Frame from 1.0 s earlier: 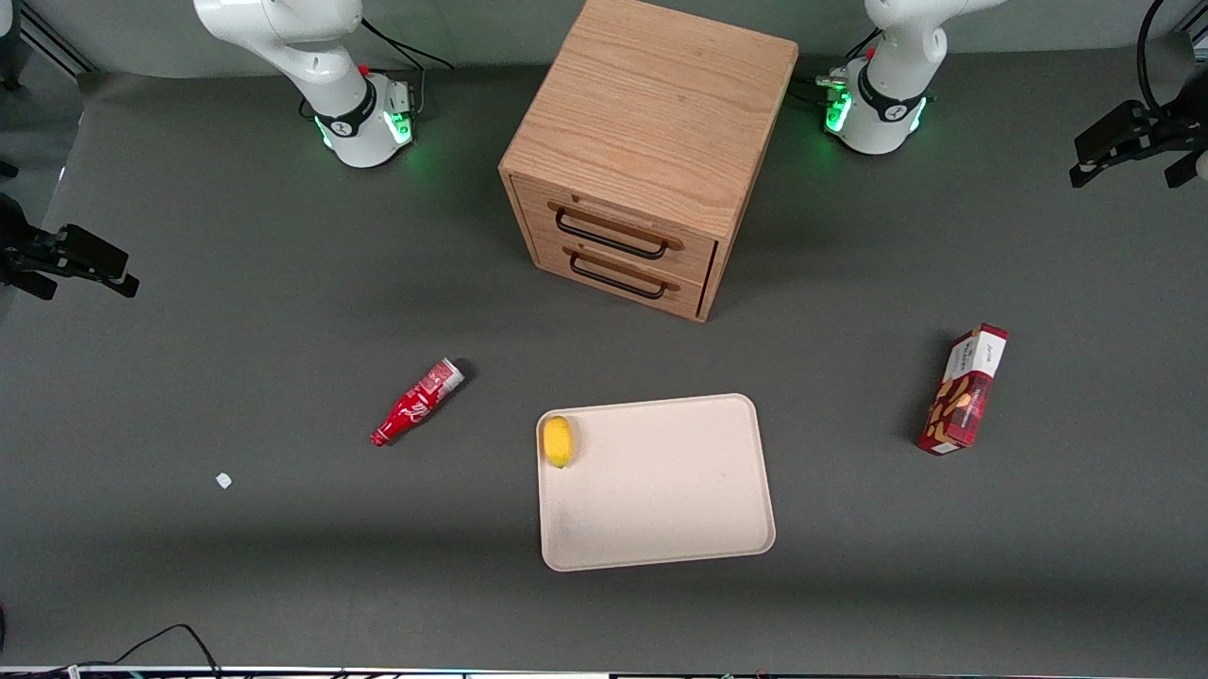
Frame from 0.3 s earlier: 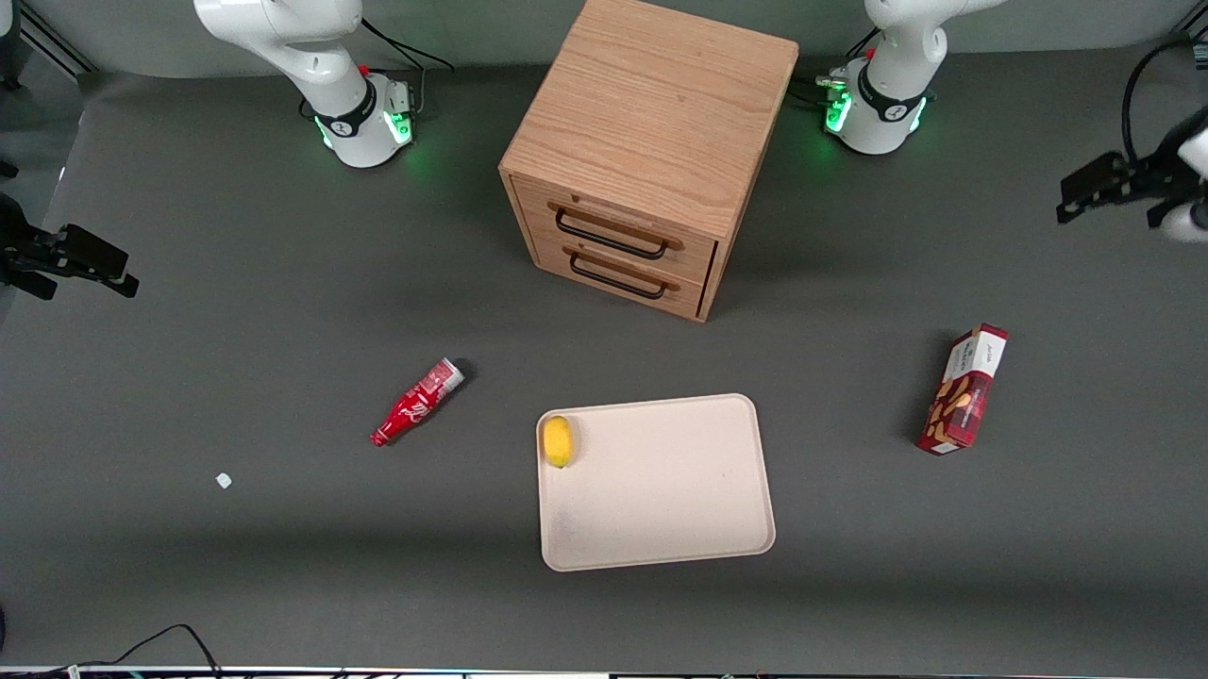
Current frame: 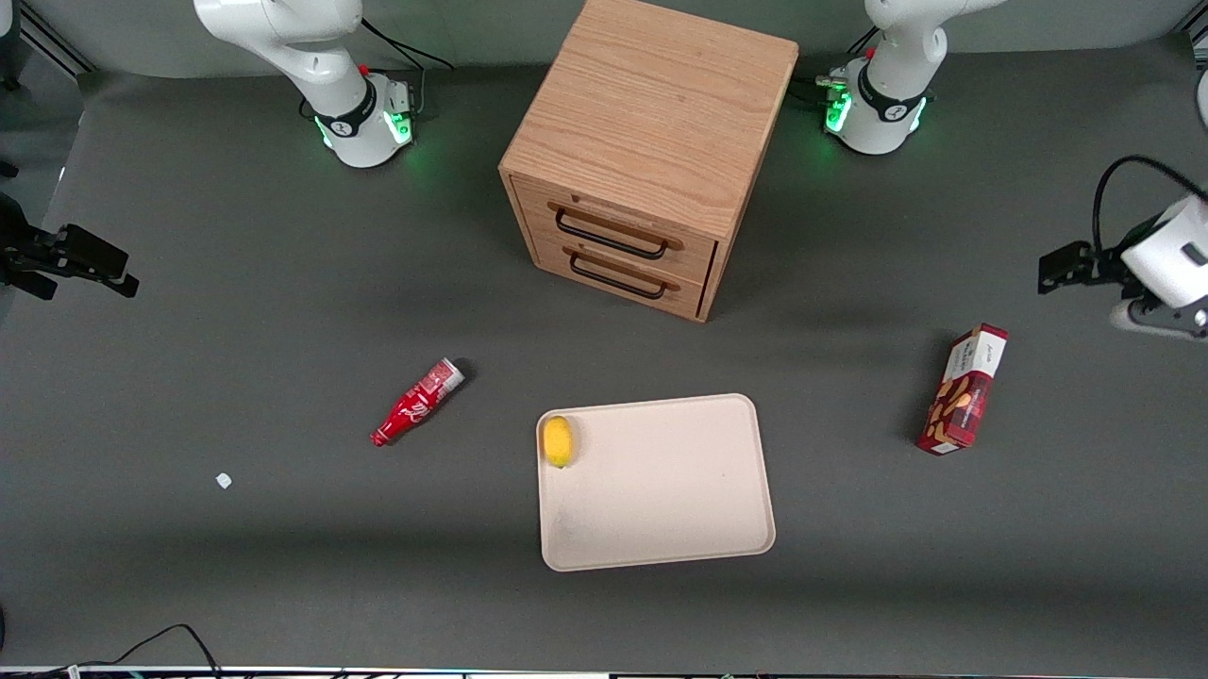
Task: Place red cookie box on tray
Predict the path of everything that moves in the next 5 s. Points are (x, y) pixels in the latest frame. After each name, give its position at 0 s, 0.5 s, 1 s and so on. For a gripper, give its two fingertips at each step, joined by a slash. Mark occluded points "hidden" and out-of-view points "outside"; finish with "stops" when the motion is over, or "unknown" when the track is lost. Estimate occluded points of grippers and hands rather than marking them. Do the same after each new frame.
red cookie box: (964, 389) (964, 389) (964, 389) (964, 389) (965, 389) (974, 387) (989, 368) (907, 378) (835, 405) (799, 430) (763, 456)
gripper: (1044, 284)/(1122, 294) (999, 353)/(1064, 371) (955, 377)/(1012, 396) (942, 384)/(995, 401) (955, 391)/(969, 395) (973, 390)/(983, 393) (1005, 376)/(1017, 378) (914, 380)/(926, 381) (789, 432)/(799, 431) (743, 451)/(753, 450) (748, 467)/(758, 466)

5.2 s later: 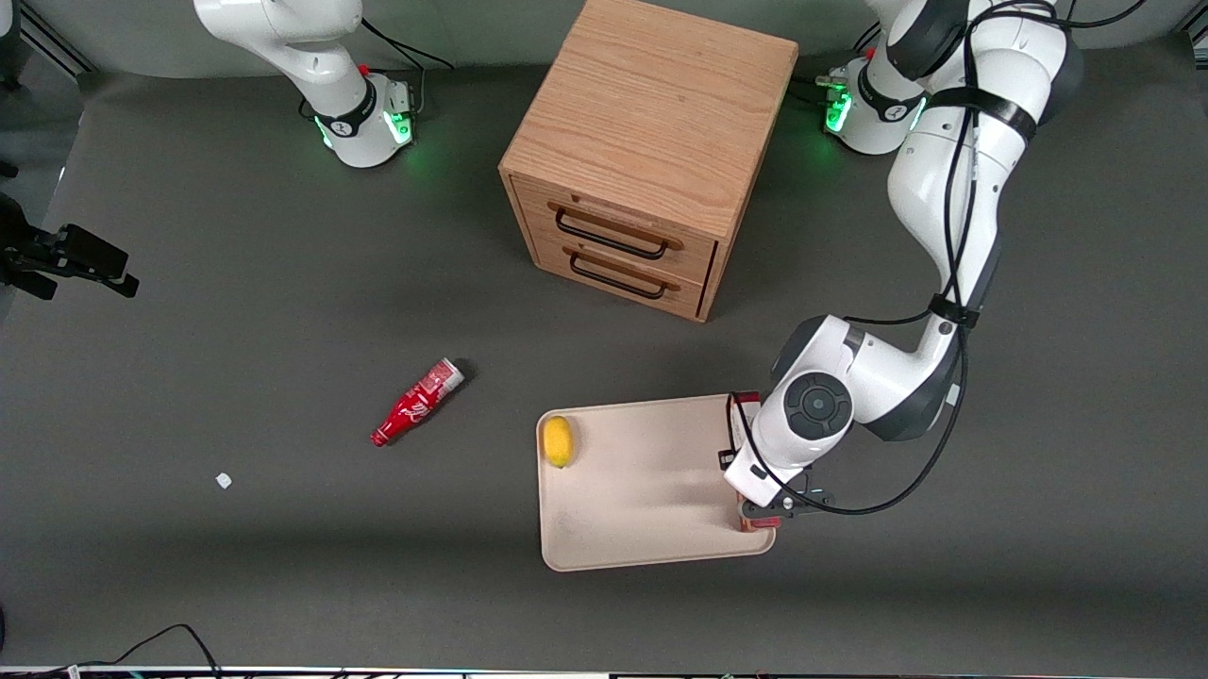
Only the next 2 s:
gripper: (748, 467)/(758, 466) (729, 477)/(774, 472) (788, 481)/(847, 469) (940, 375)/(1012, 368) (1043, 256)/(1130, 253)

